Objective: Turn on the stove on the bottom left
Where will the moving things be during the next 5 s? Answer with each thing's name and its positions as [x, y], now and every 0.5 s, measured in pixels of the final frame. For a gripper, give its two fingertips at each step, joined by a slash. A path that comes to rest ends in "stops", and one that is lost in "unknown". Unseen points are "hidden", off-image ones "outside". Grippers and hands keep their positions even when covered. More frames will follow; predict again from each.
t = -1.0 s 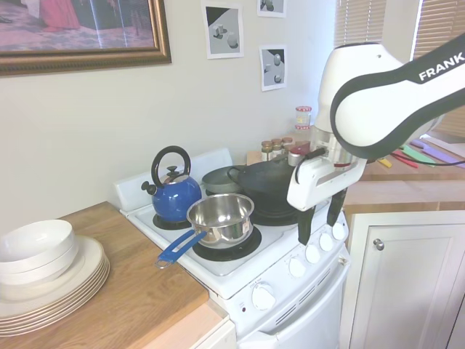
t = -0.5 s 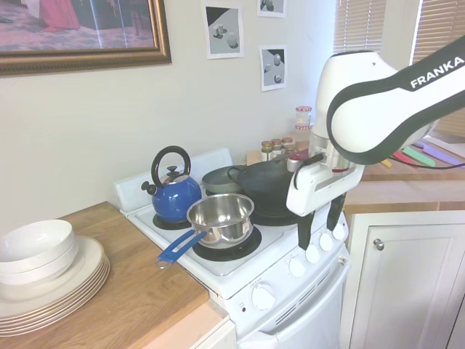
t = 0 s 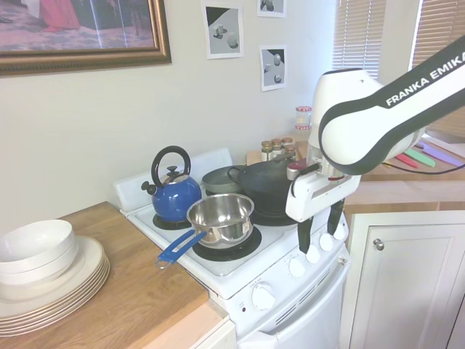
gripper: [329, 230]/[307, 245] [324, 231]/[302, 245] [322, 233]/[300, 247] [320, 234]/[303, 245] [316, 238]/[307, 243] [311, 240]/[311, 241] [309, 247]/[309, 247] [306, 248]/[306, 248] [301, 251]/[301, 251] [301, 253]/[301, 253] [298, 254]/[298, 254]

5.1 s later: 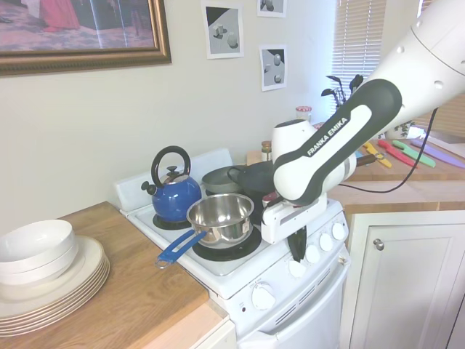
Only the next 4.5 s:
gripper: [298, 254]/[298, 254] [292, 260]/[292, 260] [292, 264]/[292, 264] [296, 272]/[296, 272] [296, 272]/[296, 272] [296, 273]/[296, 273] [295, 277]/[295, 277] [290, 283]/[290, 283] [293, 269]/[293, 269] [309, 260]/[305, 263]

